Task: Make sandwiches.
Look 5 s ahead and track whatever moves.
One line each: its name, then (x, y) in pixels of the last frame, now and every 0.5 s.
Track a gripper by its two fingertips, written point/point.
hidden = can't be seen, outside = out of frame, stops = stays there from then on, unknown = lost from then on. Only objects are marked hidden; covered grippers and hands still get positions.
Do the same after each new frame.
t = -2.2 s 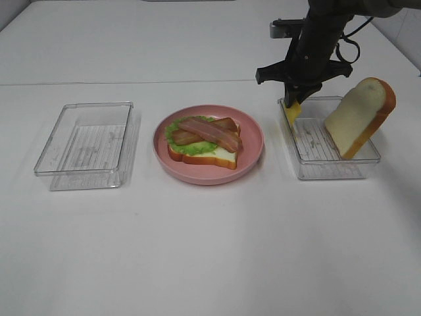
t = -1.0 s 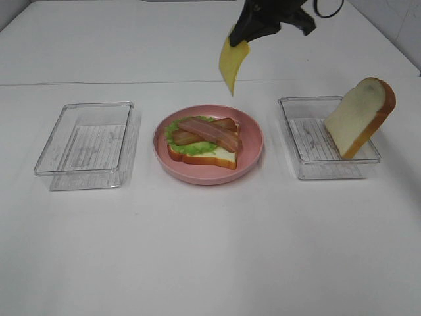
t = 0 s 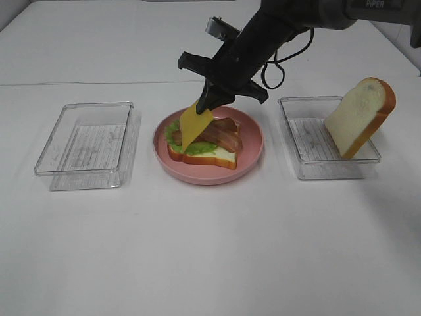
yellow cheese slice: (194, 125) (207, 135) stops
white bread slice: (360, 117) (360, 117) (360, 117) (360, 117) (360, 117) (360, 117) (360, 108) (356, 99) (287, 89) (229, 84) (213, 99)
black robot gripper: (199, 113)/(203, 109) (200, 117)/(231, 122) (224, 97)/(267, 100) (318, 55)/(368, 59) (376, 53)/(420, 56) (360, 90)/(407, 96) (366, 89)/(397, 90) (368, 84)/(384, 81) (301, 77)/(316, 77) (245, 74)/(259, 77) (229, 90)/(242, 96)

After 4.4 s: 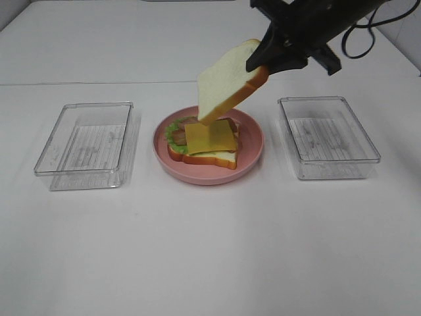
white bread slice: (232, 81) (216, 96) (201, 111) (201, 119) (204, 125) stops
black robot gripper: (248, 70)/(262, 74) (232, 87)/(245, 93) (217, 104)/(229, 111) (208, 105)/(233, 128) (219, 107)/(257, 134) (272, 123)/(322, 129) outside outside outside outside outside

